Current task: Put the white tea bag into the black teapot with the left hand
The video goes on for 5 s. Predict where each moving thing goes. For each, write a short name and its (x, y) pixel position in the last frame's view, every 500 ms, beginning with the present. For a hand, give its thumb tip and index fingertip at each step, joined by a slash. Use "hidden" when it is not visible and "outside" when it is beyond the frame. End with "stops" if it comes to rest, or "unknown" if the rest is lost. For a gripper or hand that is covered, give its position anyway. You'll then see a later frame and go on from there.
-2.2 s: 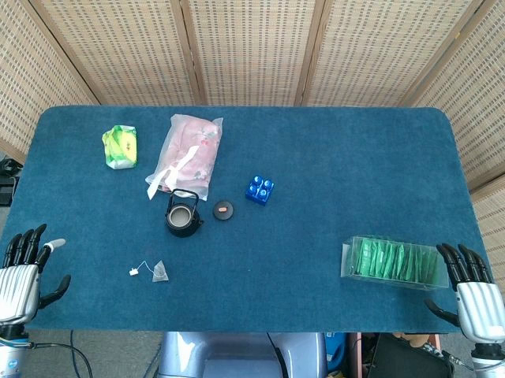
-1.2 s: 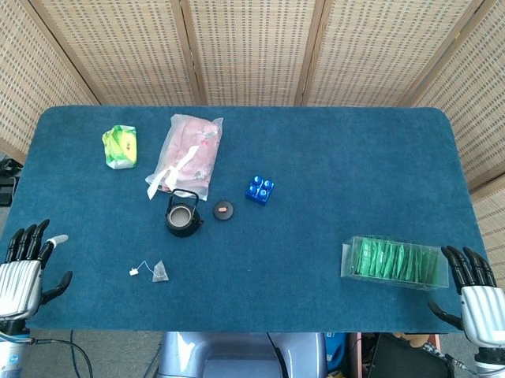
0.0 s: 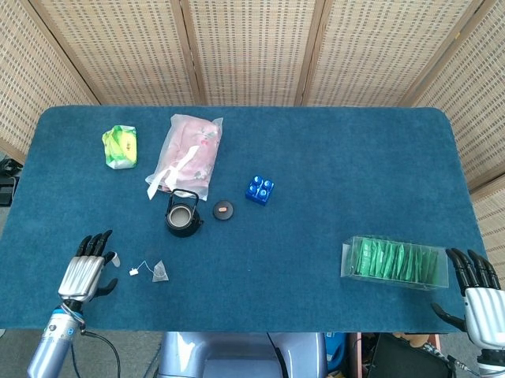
white tea bag with string and tag: (157, 272) (157, 272) (157, 272) (157, 272) (157, 272) (157, 272) (157, 271) (157, 269) (151, 250) (161, 227) (162, 220)
left robot hand: (116, 280)/(118, 265) (125, 280)/(127, 268) (130, 280)/(131, 270) (132, 280)/(133, 270) (133, 276)/(134, 270) (134, 273)/(135, 271) (133, 266)/(134, 263) (130, 253)/(132, 250) (137, 226)/(140, 223) (147, 212)/(148, 209) (156, 197)/(157, 194)
right robot hand: (433, 304)/(447, 250) (436, 306)/(451, 251) (438, 307)/(455, 253) (439, 307)/(457, 254) (440, 307)/(457, 254) (440, 307)/(457, 254) (439, 307)/(456, 253) (438, 306)/(454, 251) stops

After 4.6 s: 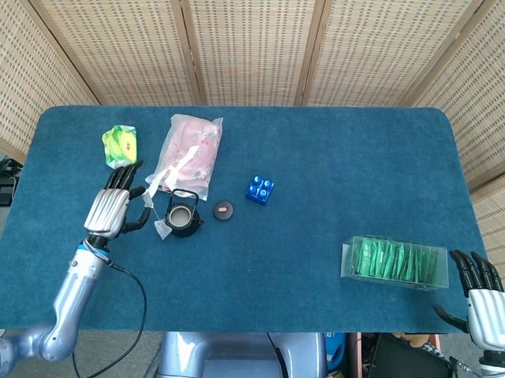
white tea bag with string and tag: (161, 225) (162, 219) (178, 208) (181, 205) (180, 207) (177, 215) stops
left robot hand: (148, 208)/(150, 206) (158, 195)/(159, 191) (165, 189)/(166, 185) (160, 203)/(162, 199) (153, 226)/(155, 223) (141, 247)/(143, 244) (135, 257)/(141, 237) (130, 250)/(139, 217) (134, 237)/(148, 212) (148, 237)/(162, 215) (159, 237)/(173, 217)
right robot hand: (434, 306)/(451, 251) (436, 306)/(452, 252) (438, 307)/(455, 253) (438, 307)/(455, 253) (437, 306)/(454, 252) (435, 305)/(452, 251) (435, 304)/(452, 251) (436, 305)/(453, 251) (433, 305)/(449, 251) (429, 306)/(443, 251) (426, 307)/(438, 252)

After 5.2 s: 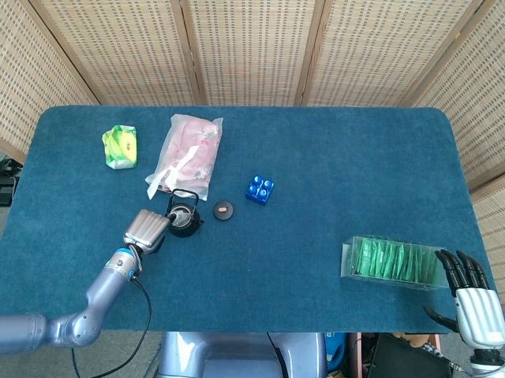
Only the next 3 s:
left robot hand: (163, 237)/(178, 217) (169, 239)/(181, 220) (168, 234)/(179, 213) (160, 231)/(172, 208) (125, 242)/(132, 209) (77, 268)/(73, 228) (58, 282)/(50, 241)

